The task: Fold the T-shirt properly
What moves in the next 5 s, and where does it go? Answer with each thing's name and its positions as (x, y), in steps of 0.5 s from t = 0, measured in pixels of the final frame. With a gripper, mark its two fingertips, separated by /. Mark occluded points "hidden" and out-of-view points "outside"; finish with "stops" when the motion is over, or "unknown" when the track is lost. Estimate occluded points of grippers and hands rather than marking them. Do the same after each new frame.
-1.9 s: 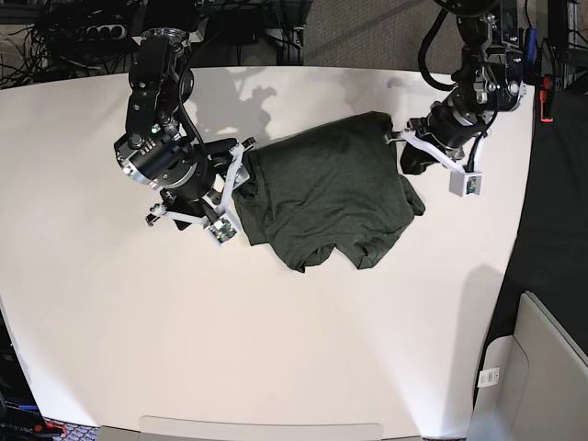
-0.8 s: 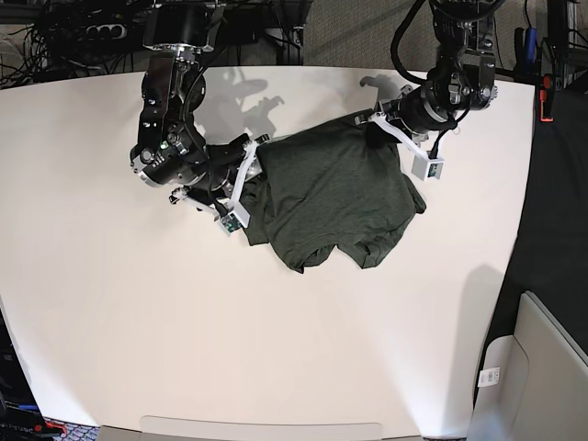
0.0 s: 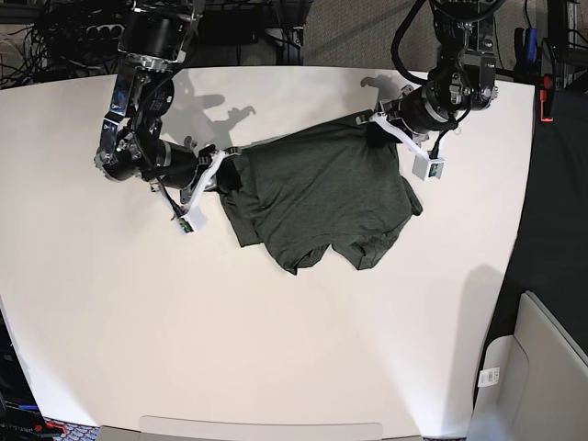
dark green T-shirt: (322, 190) (312, 190) (294, 190) (277, 191) (277, 191) (277, 191) (260, 206) (223, 233) (203, 244) (196, 245) (194, 248)
robot's left gripper: (374, 138)/(373, 138) (375, 140)/(374, 140) (376, 138)/(375, 138) (376, 139)/(375, 139) (380, 143)/(379, 143) (451, 156)/(450, 156) (458, 156)/(457, 156) stops
robot's right gripper: (237, 177)/(234, 178) (208, 177)/(205, 178) (175, 180)/(173, 180) (163, 192)/(146, 199) (202, 184)/(182, 194) (312, 153)/(304, 163) (299, 178)/(293, 185) (244, 213)/(237, 219) (222, 229)/(215, 235) (191, 186)/(183, 192) (126, 176)/(118, 179)

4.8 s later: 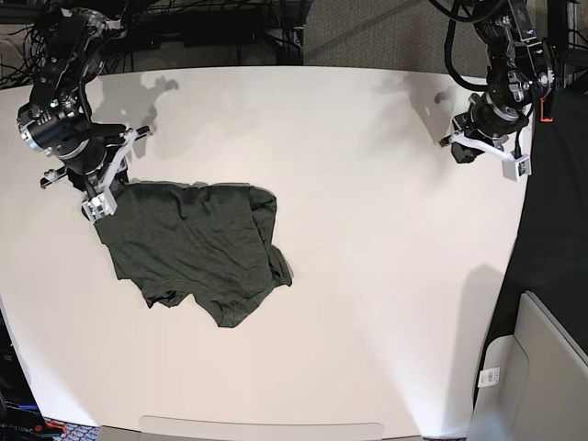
dark green T-shirt: (192, 245) (198, 252) (204, 260) (207, 268) (210, 277) stops
robot's left gripper: (458, 157)/(456, 157) (457, 157)/(456, 158) (457, 156)/(456, 157) (457, 156)/(456, 156) (458, 150)/(457, 151) (480, 143)/(479, 144) (483, 99)/(482, 100) (480, 41)/(479, 41) (463, 5)/(461, 5) outside outside
robot's right gripper: (126, 175)/(117, 179) (147, 183)/(140, 186) (156, 219)/(149, 221) (186, 194)/(179, 197) (243, 221)/(236, 224) (229, 205)/(222, 209) (217, 129)/(209, 134) (193, 47)/(189, 49) outside outside outside

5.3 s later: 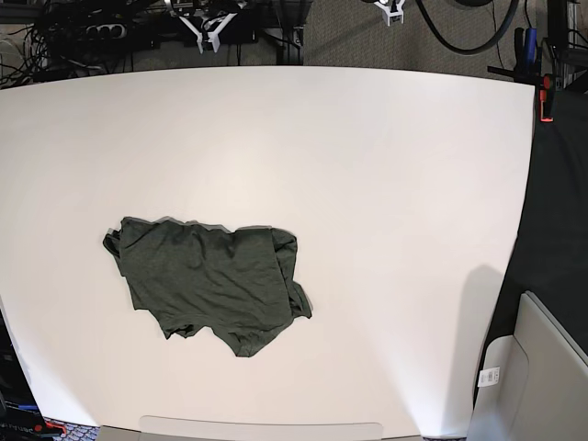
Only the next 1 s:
robot's right gripper: (235, 10)/(232, 10) (248, 11)/(245, 11) (249, 7)/(245, 7)

